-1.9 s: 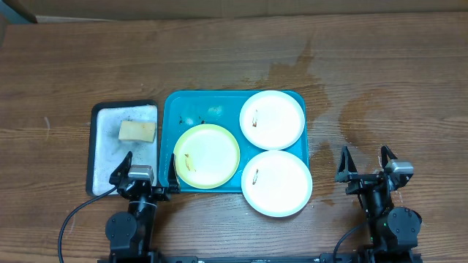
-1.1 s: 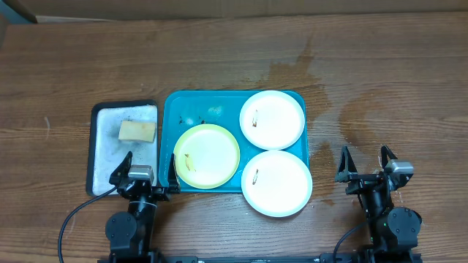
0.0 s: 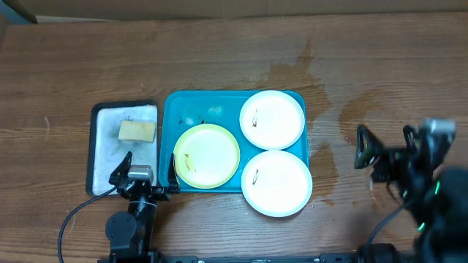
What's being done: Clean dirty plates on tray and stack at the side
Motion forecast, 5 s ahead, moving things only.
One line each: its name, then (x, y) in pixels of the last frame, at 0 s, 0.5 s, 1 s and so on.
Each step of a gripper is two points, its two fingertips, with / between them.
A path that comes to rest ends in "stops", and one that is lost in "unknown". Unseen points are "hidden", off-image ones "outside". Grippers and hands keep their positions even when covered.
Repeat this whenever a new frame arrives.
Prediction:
robot's left gripper: (132, 153)/(171, 155) (132, 153)/(171, 155) (132, 153)/(171, 155) (132, 153)/(171, 155) (131, 153)/(171, 155) (104, 153)/(151, 151) (91, 109)/(143, 110) (104, 150)/(127, 127) (124, 142)/(139, 121) (132, 135)/(139, 127) (123, 135)/(148, 124)
robot's right gripper: (359, 126)/(403, 126) (315, 97)/(333, 99) (245, 144)/(262, 140) (231, 144)/(240, 141) (234, 148)/(240, 146) (234, 147)/(238, 146) (232, 147)/(239, 145) stops

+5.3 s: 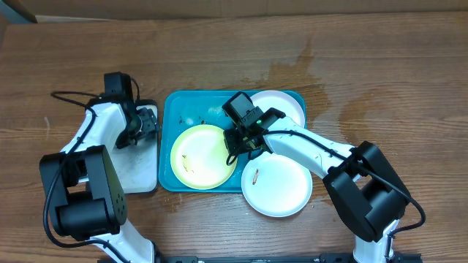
yellow plate: (204, 156) (204, 156) (204, 156) (204, 156) (204, 156) (204, 156) (204, 156) (204, 156) (203, 152) (212, 134) (214, 130)
yellow sponge: hidden hidden (141, 129) (142, 130) (136, 124) hidden hidden (131, 99) (135, 108) (135, 105) hidden
robot's left gripper: (131, 140)/(153, 129) (137, 144)/(150, 138) (124, 137)/(151, 122) (129, 137)/(148, 124) (135, 126)/(135, 126) (126, 117)/(127, 117) (127, 115)/(127, 115) (127, 108)/(127, 108) (133, 116)/(134, 116) (131, 116)/(131, 116) (123, 122)/(123, 122)
robot's right gripper: (229, 146)/(240, 143) (227, 147)/(242, 143) (229, 144)/(238, 142) (232, 144)/(235, 144) (231, 145)/(236, 144) (226, 146)/(239, 142) (224, 145)/(239, 141) (226, 144)/(238, 141) (233, 141)/(233, 141) (243, 124)/(243, 124) (245, 118)/(245, 118)

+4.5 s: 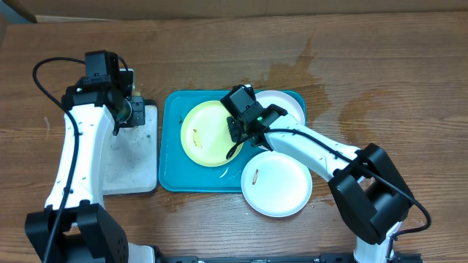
yellow plate: (213, 133) (214, 130) (214, 130) (214, 132) (215, 135) (215, 143) (213, 148) (213, 149) (214, 148) (213, 148) (213, 144)
yellow sponge: (135, 105) hidden hidden (185, 111) (204, 126) (209, 131) (204, 141) (200, 145) (198, 145) (202, 144) (203, 139)
robot's left gripper: (130, 117)/(131, 117) (122, 122)/(122, 122) (134, 118)/(134, 118) (188, 116)/(188, 116) (211, 133)/(211, 133) (211, 136)/(211, 136) (205, 147)/(206, 147) (198, 149)/(198, 149) (198, 152)/(198, 152) (201, 155)/(201, 155) (198, 148)/(198, 148)
robot's right gripper: (244, 124)/(244, 124) (245, 118)/(245, 118) (245, 121)/(245, 121) (245, 122)/(245, 122) (246, 125)/(246, 125) (248, 138)/(248, 138) (243, 146)/(253, 146) (247, 147)/(249, 147) stops

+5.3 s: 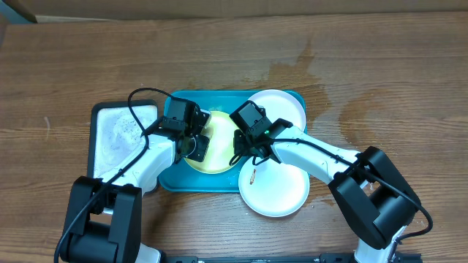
yellow plate: (213, 142) (212, 140) (212, 139) (212, 139) (212, 139) (213, 139) (213, 140) (211, 150) (211, 153) (211, 143) (229, 135)
yellow sponge: (203, 138) (202, 134) (202, 131) (201, 129) (202, 125) (203, 121) (203, 104) (181, 76) (137, 114) (118, 138) (105, 125)
robot's left gripper: (197, 147)/(197, 147) (196, 143)/(196, 143) (195, 136)/(195, 136) (194, 133)/(195, 133) (194, 128)/(195, 128) (196, 121)/(196, 121) (198, 99)/(198, 99) (184, 85)/(184, 85) (136, 126)/(136, 125) (122, 148)/(123, 148) (114, 134)/(114, 134)
robot's right gripper: (245, 146)/(245, 146) (245, 146)/(245, 146) (245, 146)/(245, 146) (245, 146)/(245, 146) (245, 146)/(245, 146) (245, 146)/(245, 146) (245, 147)/(245, 147) (243, 148)/(245, 148) (243, 150)/(243, 150) (243, 136)/(243, 136) (264, 128)/(264, 128)

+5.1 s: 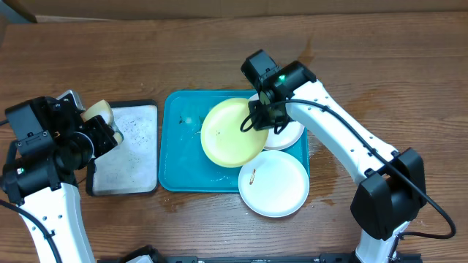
yellow plate: (235, 133) (224, 118) (213, 103) (204, 78) (198, 76) (201, 95) (209, 96) (201, 104) (205, 106) (201, 114) (204, 112)
yellow sponge: (102, 121) (97, 117) (91, 113) (90, 115) (91, 118) (89, 126) (117, 143) (132, 150) (124, 137) (113, 126) (161, 102)
robot's left gripper: (111, 130)/(111, 130) (104, 121)/(105, 120) (100, 121)/(100, 121) (97, 123)/(97, 123) (99, 125)/(99, 125) (96, 133)/(96, 133) (119, 145)/(120, 144) (134, 153)/(134, 153) (126, 138)/(126, 138) (115, 127)/(115, 127) (170, 104)/(170, 104)
robot's right gripper: (267, 121)/(267, 121) (256, 101)/(256, 101) (244, 88)/(244, 88) (237, 65)/(237, 65) (223, 71)/(223, 71) (229, 86)/(229, 86) (242, 88)/(242, 88) (236, 95)/(236, 95) (241, 97)/(241, 97) (233, 103)/(233, 103) (236, 102)/(236, 102)

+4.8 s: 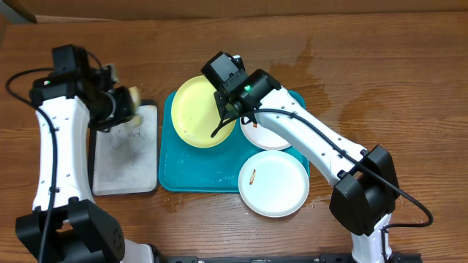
yellow plate: (205, 112) (203, 113) (208, 109) (214, 98) (218, 90) (220, 85) (220, 81) (212, 77) (201, 77) (197, 75) (192, 90)
yellow sponge: (133, 107) (202, 95) (198, 97) (193, 101) (194, 109) (195, 114) (174, 103) (128, 114) (118, 126) stops
robot's left gripper: (139, 111)/(139, 111) (203, 99)/(203, 99) (198, 101)/(198, 101) (192, 107)/(192, 107) (196, 114)/(196, 114) (197, 123)/(198, 123) (176, 103)/(176, 103) (121, 115)/(122, 115) (120, 129)/(121, 129) stops
robot's right gripper: (236, 101)/(236, 101) (235, 103)/(235, 103) (242, 98)/(242, 98) (249, 86)/(249, 86) (253, 81)/(253, 81) (255, 77)/(255, 77) (255, 73)/(256, 73) (236, 73)/(236, 73) (220, 83)/(220, 83) (219, 79)/(219, 79) (213, 86)/(213, 86)

